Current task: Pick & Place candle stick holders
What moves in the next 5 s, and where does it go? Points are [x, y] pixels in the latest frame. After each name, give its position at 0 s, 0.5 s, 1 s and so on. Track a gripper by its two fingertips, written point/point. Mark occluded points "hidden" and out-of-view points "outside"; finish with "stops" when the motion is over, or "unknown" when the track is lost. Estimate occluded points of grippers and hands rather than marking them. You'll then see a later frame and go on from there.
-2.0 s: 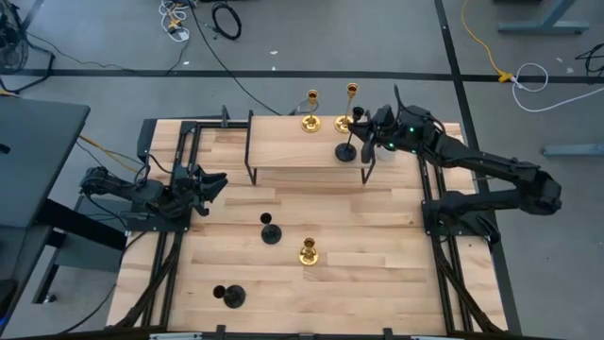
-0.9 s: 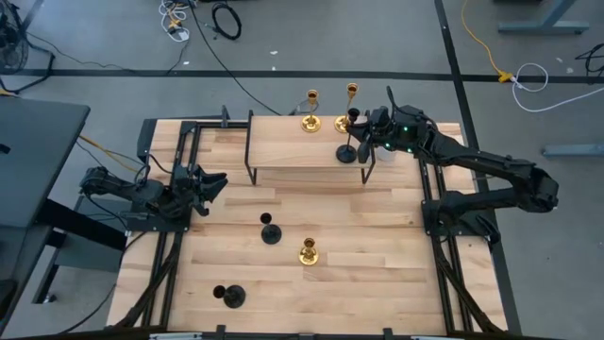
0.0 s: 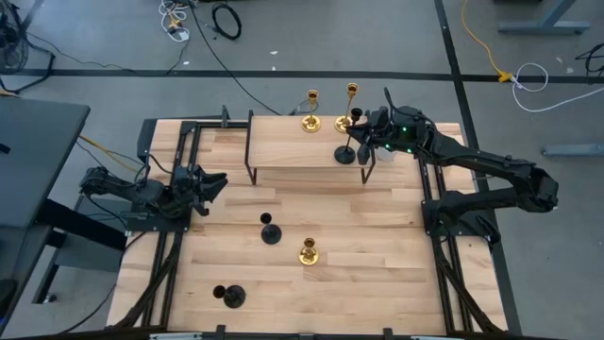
robot's right gripper: [346, 130]/[347, 128] [347, 129]/[348, 128] [346, 132]/[347, 130] [345, 134]/[349, 127] [351, 139]/[355, 128] [371, 171]/[371, 160] [377, 229]/[371, 217] [355, 265]/[349, 252] [332, 265]/[330, 252] [319, 258]/[318, 246] [307, 252]/[308, 239]

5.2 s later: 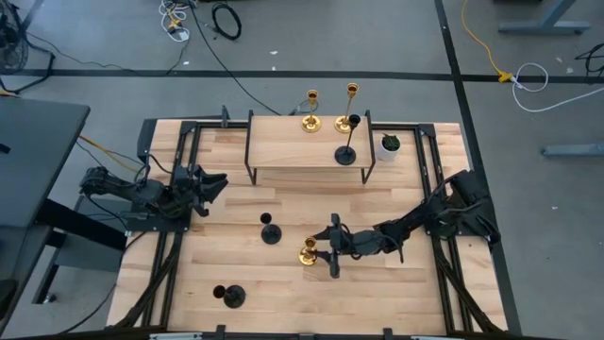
gold candlestick holder: [309, 252] [309, 253] [306, 255] [309, 251] [310, 225] [310, 203] [311, 198] stops
robot's left gripper: [228, 175]/[228, 180] [228, 175]/[228, 180] [228, 175]/[228, 180] [226, 173]/[225, 178] [230, 175]/[230, 181] [262, 178]/[263, 187] [303, 180]/[305, 191] [311, 185]/[314, 201] [307, 187]/[309, 203] [315, 183]/[318, 199] [318, 186]/[319, 193]
robot's right gripper: [307, 251]/[308, 239] [307, 248]/[307, 247] [304, 251]/[304, 251] [306, 249]/[306, 249] [315, 218]/[315, 218] [310, 191]/[310, 191] stops

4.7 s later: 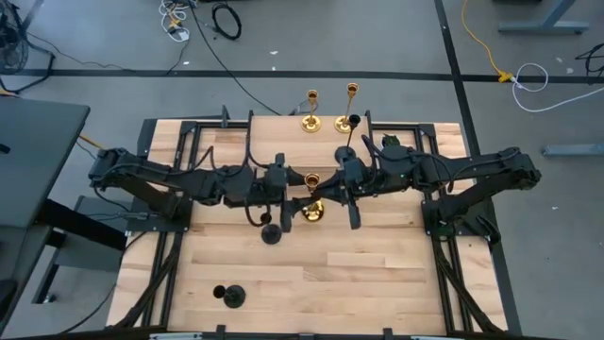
gold candlestick holder: [312, 198] [311, 195] [311, 196] [306, 181] [289, 147] [280, 122] [276, 117] [273, 116] stops
robot's left gripper: [317, 181]/[320, 197] [319, 189]/[319, 190] [318, 189]/[318, 190] [313, 177]/[313, 178] [294, 140]/[294, 141] [285, 117]/[286, 118] [283, 111]/[284, 112] [274, 109]/[274, 110] stops
robot's right gripper: [310, 193]/[310, 193] [310, 193]/[310, 193] [312, 200]/[311, 193] [336, 205]/[333, 191] [361, 219]/[357, 207] [373, 219]/[370, 209] [372, 218]/[369, 209] [368, 217]/[366, 207] stops

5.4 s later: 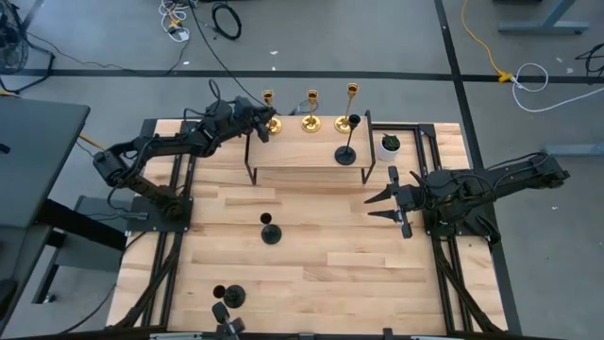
robot's left gripper: [275, 108]/[277, 110] [272, 104]/[279, 112] [261, 114]/[267, 123] [251, 159]/[251, 171] [250, 201]/[245, 215] [260, 214]/[259, 229] [263, 215]/[264, 229] [272, 218]/[275, 231] [275, 218]/[279, 231] [276, 221]/[278, 228] [277, 224]/[277, 225]

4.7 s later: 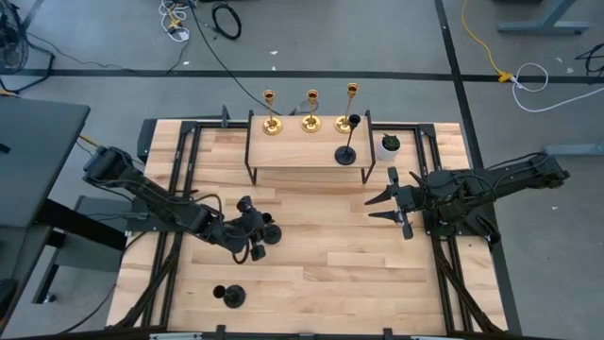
black candlestick holder: [270, 229] [274, 228] [283, 226] [288, 185] [298, 150] [308, 141] [313, 140] stops
robot's left gripper: [276, 222]/[278, 226] [277, 224]/[278, 225] [289, 218]/[289, 219] [295, 176]/[296, 177] [302, 139]/[302, 139] [316, 129]/[316, 130] [322, 128]/[322, 129] [321, 130]/[321, 131] [321, 130]/[321, 131] [321, 130]/[323, 134] [315, 128]/[320, 139]

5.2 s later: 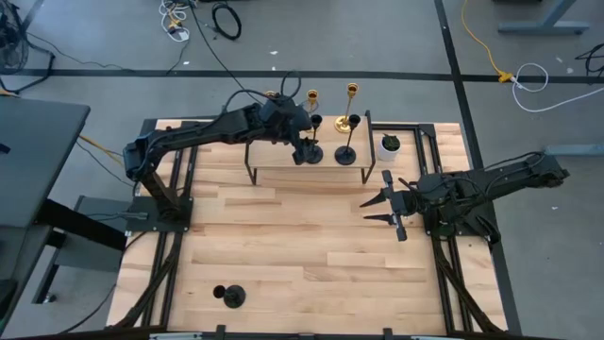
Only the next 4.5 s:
robot's left gripper: [312, 129]/[318, 141] [290, 141]/[294, 154] [256, 186]/[258, 200] [233, 214]/[234, 229] [223, 238]/[221, 253] [220, 271]/[214, 286] [222, 279]/[214, 293] [225, 283]/[215, 297] [231, 292]/[221, 306] [238, 301]/[228, 316]

